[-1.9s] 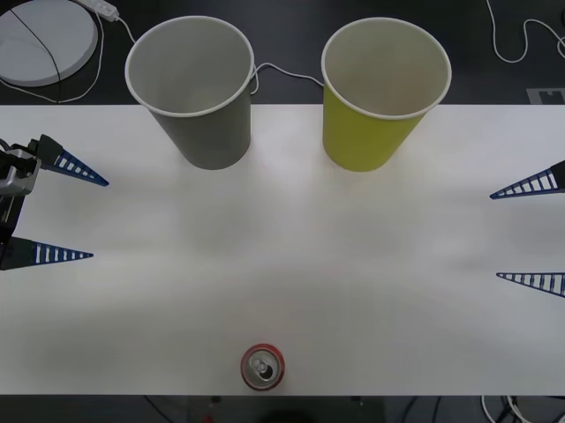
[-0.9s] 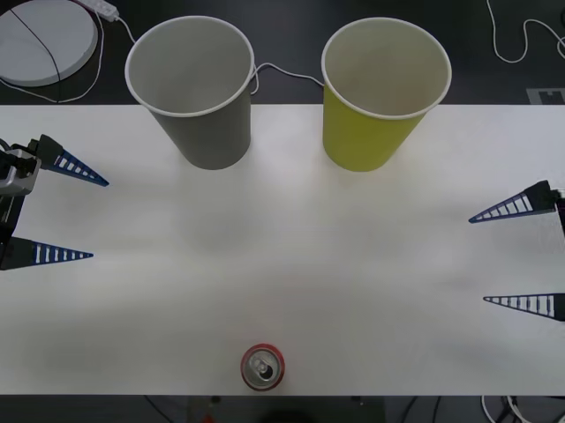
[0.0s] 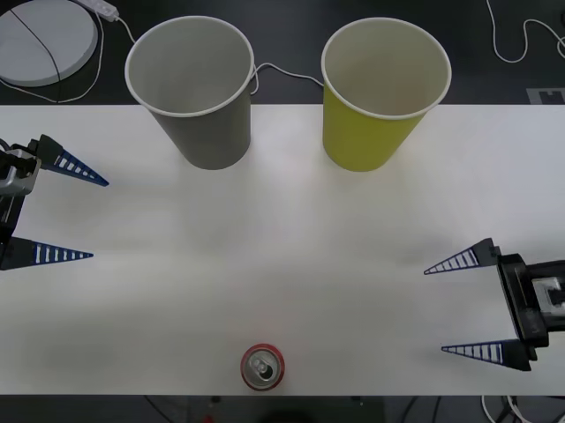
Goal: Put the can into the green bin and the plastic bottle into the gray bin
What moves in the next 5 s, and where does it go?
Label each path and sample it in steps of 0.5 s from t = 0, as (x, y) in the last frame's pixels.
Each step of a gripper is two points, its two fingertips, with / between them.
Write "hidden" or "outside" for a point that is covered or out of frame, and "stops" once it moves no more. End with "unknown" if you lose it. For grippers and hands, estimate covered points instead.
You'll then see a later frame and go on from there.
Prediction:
red soda can: (263, 366) (263, 366) (263, 366) (263, 366) (263, 366) (263, 366) (261, 364) (258, 361) (281, 337) (306, 310) (348, 282)
robot's right gripper: (449, 359)/(430, 288) (418, 372)/(402, 302) (376, 386)/(362, 317) (335, 398)/(323, 329) (296, 404)/(288, 335) (270, 412)/(264, 343) (258, 413)/(253, 345) (255, 387)/(254, 369) (263, 368)/(262, 356) (300, 335)/(298, 323) (350, 298)/(350, 286)

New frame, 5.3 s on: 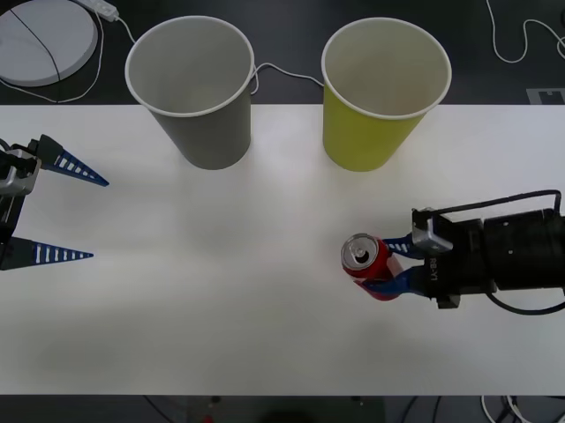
red soda can: (373, 267) (410, 234) (446, 189) (467, 126) (461, 70) (441, 37) (424, 33) (408, 46) (372, 88) (379, 90) (379, 90)
robot's right gripper: (370, 286)/(370, 274) (404, 253)/(407, 242) (437, 207)/(442, 199) (467, 141)/(472, 133) (458, 91)/(463, 83) (432, 57)/(439, 49) (420, 55)/(427, 47) (407, 67)/(431, 35) (411, 72)/(441, 29) (431, 93)/(445, 42) (459, 145)/(450, 81)

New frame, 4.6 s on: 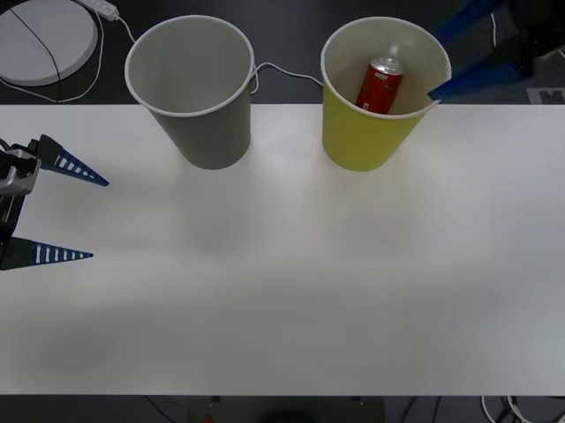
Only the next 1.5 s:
robot's right gripper: (437, 101)/(446, 49) (464, 159)/(453, 92) (473, 223)/(457, 149) (472, 257)/(455, 185)

